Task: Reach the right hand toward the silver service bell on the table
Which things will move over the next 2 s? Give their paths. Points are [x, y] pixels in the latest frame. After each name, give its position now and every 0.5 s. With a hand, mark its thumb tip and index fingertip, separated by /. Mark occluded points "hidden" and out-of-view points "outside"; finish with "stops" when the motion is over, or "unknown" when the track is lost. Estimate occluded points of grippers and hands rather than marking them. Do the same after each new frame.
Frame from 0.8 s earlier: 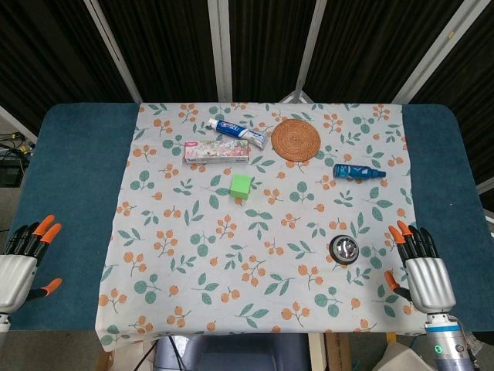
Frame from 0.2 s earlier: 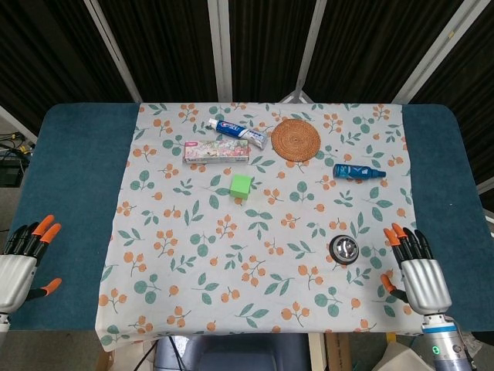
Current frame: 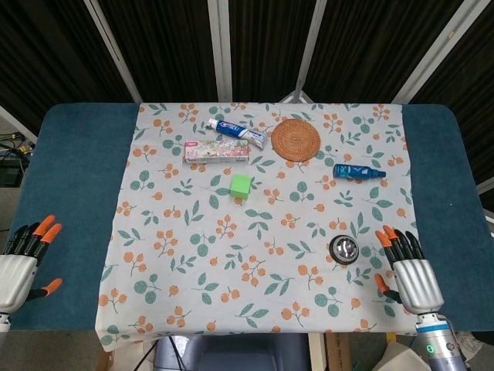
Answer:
right robot hand: [377, 275]/[377, 232] [358, 270]/[346, 238] [358, 270]/[346, 238] [359, 278]/[344, 244] [360, 269]/[348, 236]

